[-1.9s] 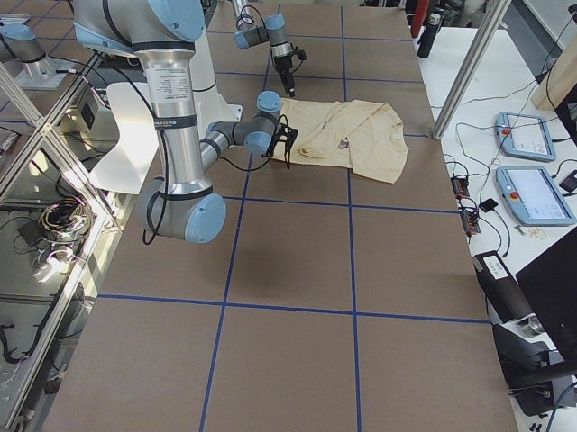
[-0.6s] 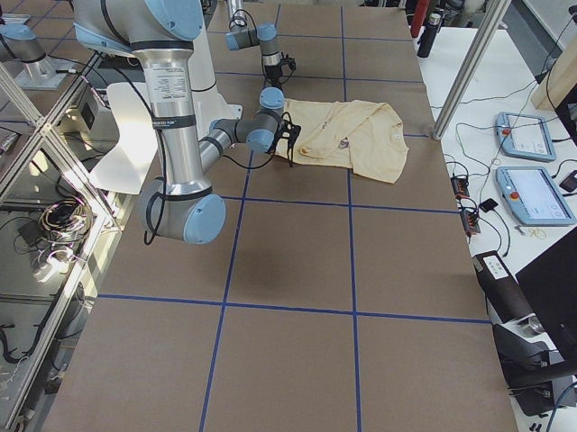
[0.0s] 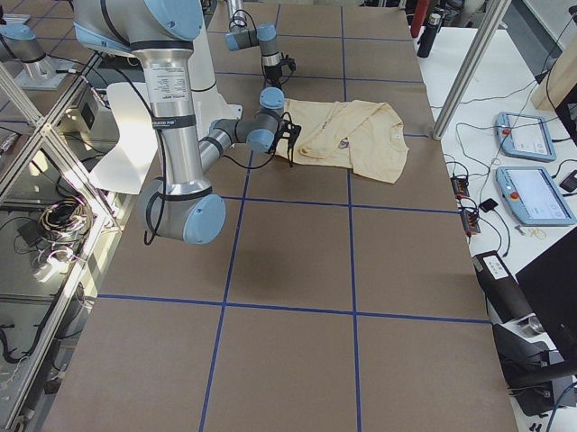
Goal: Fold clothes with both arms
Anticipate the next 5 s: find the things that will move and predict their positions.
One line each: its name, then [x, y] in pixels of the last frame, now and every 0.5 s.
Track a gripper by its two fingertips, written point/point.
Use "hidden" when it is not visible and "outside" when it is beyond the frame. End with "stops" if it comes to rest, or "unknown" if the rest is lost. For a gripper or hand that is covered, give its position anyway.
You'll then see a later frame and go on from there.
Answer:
pale yellow shirt: [343, 138] [343, 138] [343, 138] [343, 138] [343, 138] [339, 138] [333, 139] [327, 139] [330, 139] [340, 140] [347, 141]
robot's left gripper: [278, 100]/[281, 106] [279, 100]/[282, 105] [280, 100]/[283, 105] [281, 101]/[282, 104] [283, 102]/[283, 102] [283, 98]/[283, 98] [272, 97]/[272, 97] [258, 93]/[258, 93] [269, 88]/[269, 88] [303, 75]/[303, 75] [333, 67]/[334, 67]
robot's right gripper: [273, 151]/[273, 151] [274, 152]/[273, 152] [274, 152]/[273, 152] [273, 153]/[273, 153] [273, 152]/[273, 152] [271, 151]/[271, 151] [260, 150]/[260, 151] [249, 149]/[249, 149] [268, 142]/[268, 142] [304, 140]/[304, 140] [334, 138]/[334, 138]

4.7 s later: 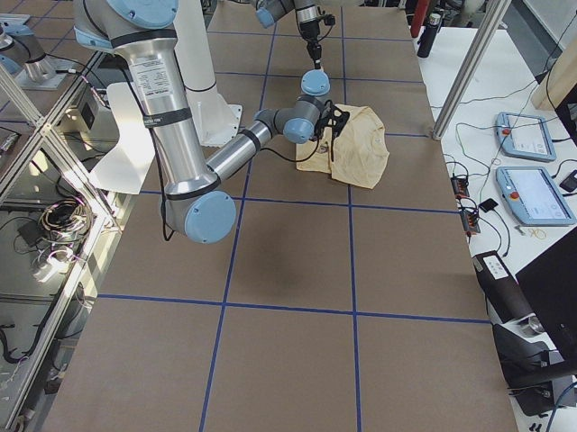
robot's left gripper: [317, 70]/[317, 70] [340, 70]/[340, 70] [350, 79]/[350, 79] [366, 84]/[366, 84] [374, 90]/[375, 90] [372, 98]/[373, 98] [370, 103]/[370, 103] [371, 104]/[371, 104] [372, 103]/[372, 103] [372, 96]/[379, 99] [369, 86]/[378, 89]
robot's right gripper: [319, 137]/[319, 138] [344, 140]/[344, 140] [368, 144]/[368, 144] [380, 148]/[380, 148] [378, 157]/[377, 157] [369, 166]/[369, 166] [372, 172]/[371, 172] [374, 171]/[374, 172] [375, 168]/[375, 168] [381, 161]/[375, 172] [368, 153]/[358, 172]

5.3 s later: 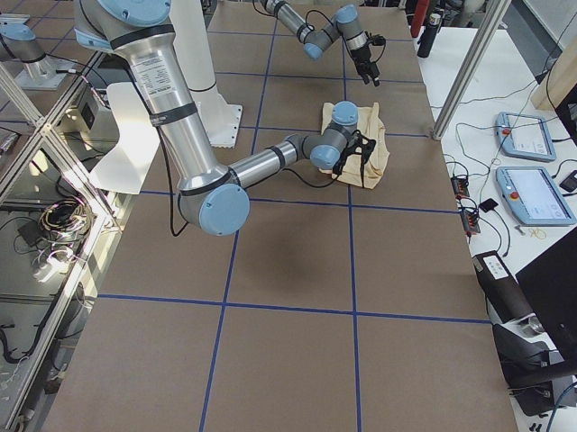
pale yellow shirt: [354, 145] [354, 145] [354, 145] [354, 145] [353, 145] [342, 142] [314, 137] [293, 132] [284, 131] stops
robot's left gripper: [367, 84]/[376, 87] [366, 83]/[375, 85] [365, 82]/[374, 84] [365, 83]/[374, 85] [364, 83]/[373, 85] [364, 83]/[373, 85] [363, 81]/[371, 83] [360, 79]/[369, 81] [359, 78]/[368, 80] [343, 84]/[349, 87] [321, 97]/[325, 102]
robot's right gripper: [349, 154]/[340, 173] [326, 155]/[316, 172] [323, 158]/[314, 174] [327, 160]/[318, 173] [323, 165]/[322, 167] [310, 152]/[309, 152] [276, 131]/[276, 131] [248, 109]/[248, 109] [246, 102]/[243, 108] [270, 92]/[261, 110] [286, 91]/[278, 109]

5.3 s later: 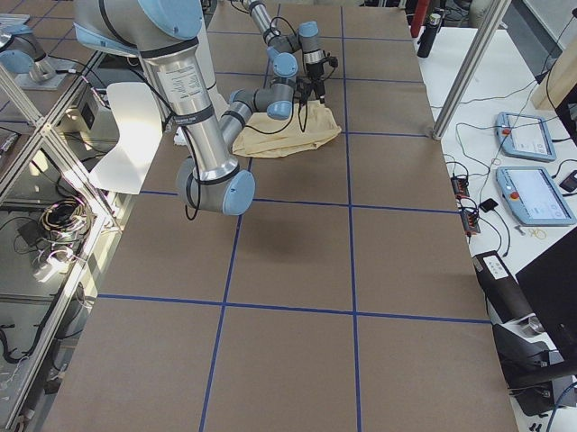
pale yellow shirt: [284, 131] [284, 131] [284, 131] [288, 130] [296, 129] [305, 128] [314, 125] [324, 123] [329, 122] stops
robot's left gripper: [318, 100]/[322, 104] [318, 103]/[321, 106] [319, 104]/[321, 107] [323, 105]/[323, 105] [339, 107]/[339, 107] [354, 110]/[354, 110] [362, 112]/[362, 112] [371, 107]/[371, 107] [376, 102]/[377, 102] [368, 84]/[374, 87] [358, 73]/[363, 75]
robot's right gripper: [289, 90]/[280, 109] [290, 88]/[281, 107] [289, 88]/[281, 107] [289, 89]/[281, 108] [289, 90]/[280, 109] [291, 92]/[282, 111] [294, 93]/[284, 112] [295, 94]/[285, 113] [296, 93]/[287, 113] [299, 100]/[293, 119] [291, 110]/[292, 127]

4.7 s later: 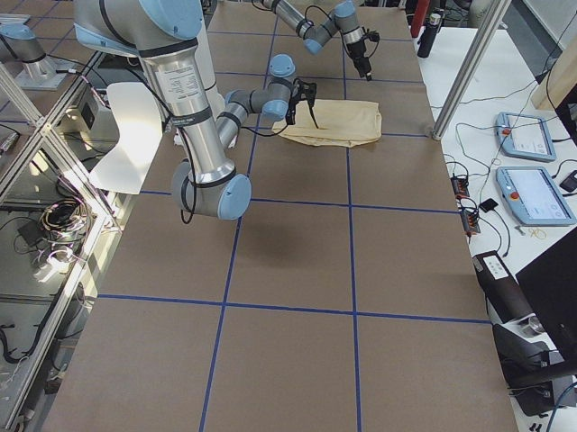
robot's left gripper: [363, 78]/[369, 81] [356, 71]/[362, 74] stops
robot's right gripper: [296, 104]/[293, 123] [288, 113]/[291, 128] [289, 119]/[294, 129] [290, 125]/[295, 132] [292, 130]/[293, 130] [291, 130]/[291, 131] [284, 135]/[285, 136] [287, 131]/[291, 138] [306, 126]/[311, 138] [319, 133]/[325, 144] [328, 144]/[335, 153]

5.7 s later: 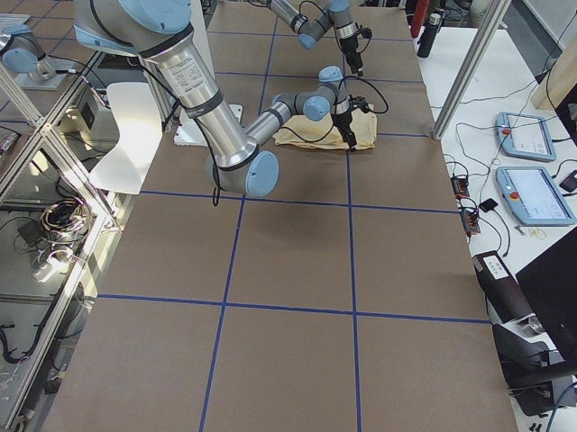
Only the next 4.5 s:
robot's right gripper: [346, 142]/[353, 151] [360, 128]/[363, 137] [354, 134]/[354, 134] [344, 134]/[344, 136] [338, 132]/[340, 140] [339, 137]/[342, 144] [342, 138]/[344, 143] [342, 141]/[342, 141] [341, 147]/[341, 147] [340, 147]/[341, 150]

